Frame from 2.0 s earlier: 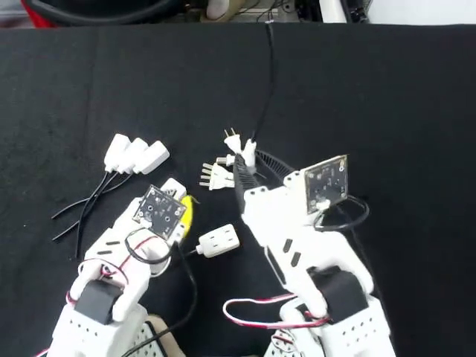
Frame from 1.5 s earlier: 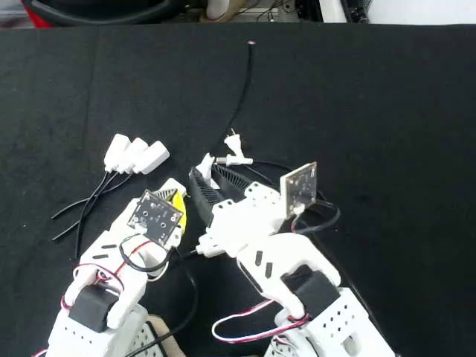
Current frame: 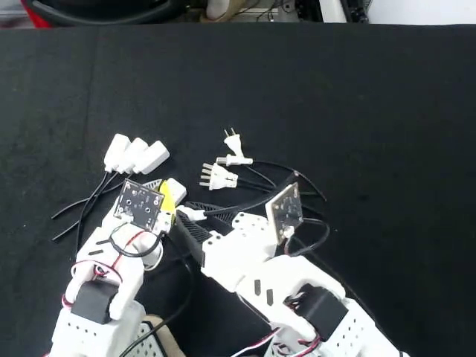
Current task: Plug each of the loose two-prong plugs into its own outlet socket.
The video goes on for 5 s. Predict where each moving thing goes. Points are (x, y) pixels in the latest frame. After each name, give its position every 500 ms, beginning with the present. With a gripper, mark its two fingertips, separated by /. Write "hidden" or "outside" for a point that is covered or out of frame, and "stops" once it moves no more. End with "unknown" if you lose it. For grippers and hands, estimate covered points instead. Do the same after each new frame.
white outlet socket: hidden (218, 241) (218, 241) (218, 241) (218, 241) (218, 241) (218, 241) (216, 242) (212, 247) (207, 254) (208, 256)
white two-prong plug: (190, 213) (218, 220) hidden hidden hidden hidden hidden hidden hidden hidden hidden
left gripper: (160, 179)/(165, 181) (125, 195)/(131, 196) (109, 209)/(115, 211) (107, 218)/(113, 220) stops
right gripper: (176, 211)/(187, 202) (207, 220)/(217, 212) (221, 230)/(232, 223) (224, 237)/(235, 231) (224, 237)/(235, 231) (223, 238)/(234, 232) (223, 239)/(234, 233) (221, 241)/(232, 235) (216, 246)/(227, 240) (211, 252)/(222, 245) (211, 254)/(222, 247)

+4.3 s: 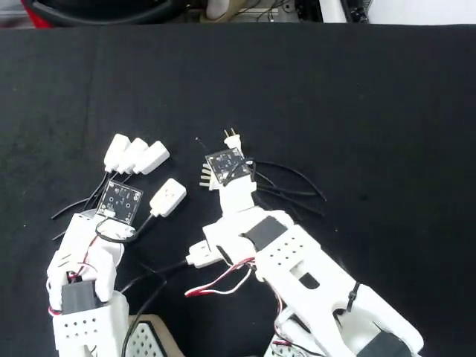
white outlet socket: (207, 251) (207, 257) (208, 256) (208, 255) (209, 259) (211, 264) (213, 263) (219, 253) stops
white two-prong plug: hidden hidden hidden hidden hidden (225, 248) (227, 245) (234, 235) (251, 209) (260, 166) (207, 202)
left gripper: (107, 218)/(114, 220) (107, 218)/(114, 220) (107, 218)/(114, 220) (107, 218)/(114, 220) (107, 218)/(114, 220) (107, 218)/(114, 220) (107, 218)/(114, 220) (106, 217)/(112, 219) (115, 206)/(122, 209) (183, 180)/(187, 183) (190, 164)/(194, 166)
right gripper: (211, 250)/(222, 243) (210, 254)/(222, 248) (211, 253)/(222, 246) (212, 252)/(223, 245) (213, 250)/(226, 244) (214, 249)/(229, 243) (216, 246)/(233, 240) (224, 236)/(241, 231) (240, 208)/(257, 203) (248, 164)/(266, 167) (193, 199)/(216, 197)

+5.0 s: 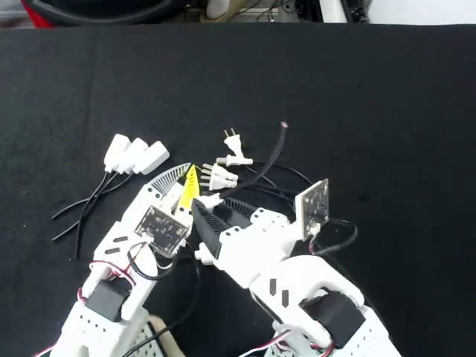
white outlet socket: (218, 251) (218, 251) (218, 251) (218, 251) (218, 251) (218, 251) (215, 254) (212, 259) (213, 261) hidden hidden
white two-prong plug: (207, 202) (200, 216) (219, 219) hidden hidden hidden hidden hidden hidden hidden hidden
left gripper: (190, 164)/(194, 166) (167, 155)/(172, 157) (120, 187)/(127, 189) (88, 219)/(94, 219) stops
right gripper: (193, 199)/(216, 197) (186, 213)/(198, 205) (207, 218)/(222, 212) (216, 241)/(228, 234) (223, 243)/(234, 237) (223, 247)/(235, 241) (220, 251)/(231, 245) (216, 256)/(227, 250) (233, 257)/(243, 252) (313, 252)/(323, 252) (393, 247)/(402, 253)

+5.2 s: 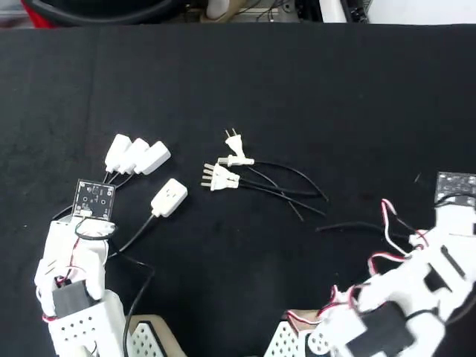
white two-prong plug: (235, 160) (235, 160) (235, 160) (235, 160) (235, 160) (235, 160) (235, 160) (235, 160) (235, 160) (233, 165) (233, 169)
white two-prong plug: (221, 173) (221, 173) (221, 173) (221, 173) (221, 173) (221, 173) (221, 173) (221, 173) (221, 173) (221, 178) (221, 183)
white two-prong plug: (219, 182) (219, 182) (219, 182) (219, 182) (219, 182) (219, 182) (219, 182) (219, 182) (219, 182) (218, 188) (218, 192)
right gripper: (425, 245)/(434, 253) (469, 237)/(475, 245) outside outside outside outside (230, 152)/(247, 164) (231, 152)/(246, 167) (231, 153)/(246, 169) (229, 159)/(241, 172) (228, 164)/(239, 175)

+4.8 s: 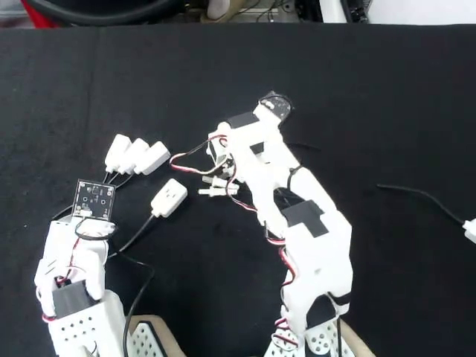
white two-prong plug: (232, 169) (234, 170) (235, 168) (239, 196) (250, 253) (255, 263) (254, 264) (238, 237) (220, 208) (204, 181) (209, 186)
left gripper: (88, 219)/(94, 219) (88, 219)/(94, 219) (88, 219)/(94, 219) (88, 219)/(94, 219) (88, 219)/(94, 219) (88, 219)/(94, 219) (88, 219)/(94, 219) (88, 219)/(94, 219) (109, 217)/(116, 219) (144, 215)/(151, 219) (183, 199)/(190, 203)
right gripper: (227, 164)/(238, 175) (229, 166)/(240, 174) (229, 165)/(241, 169) (233, 196)/(245, 193) (243, 256)/(255, 249) (247, 267)/(259, 258) (245, 268)/(257, 259) (231, 240)/(243, 233) (211, 210)/(225, 205) (190, 181)/(209, 178) (195, 181)/(216, 181)

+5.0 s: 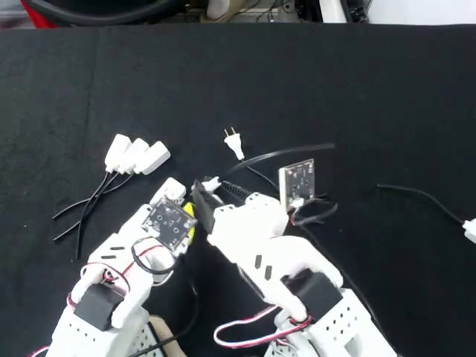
white two-prong plug: (209, 186) (193, 213) (191, 213) (210, 203) (241, 187) hidden hidden hidden hidden hidden hidden
left gripper: (183, 199)/(190, 203) (170, 187)/(184, 193) (165, 184)/(180, 192) (148, 187)/(166, 198) (138, 198)/(161, 209) (153, 197)/(177, 208) (159, 189)/(183, 199) (160, 197)/(182, 205) (160, 216)/(181, 226) (170, 238)/(188, 252) (183, 254)/(198, 271)
right gripper: (195, 181)/(216, 181) (180, 208)/(192, 202) (178, 210)/(191, 203) (199, 203)/(211, 196) (241, 187)/(253, 182) (255, 184)/(267, 179) (256, 184)/(268, 179) (256, 184)/(268, 179) (256, 184)/(268, 179) (270, 182)/(282, 178) (291, 179)/(303, 176)

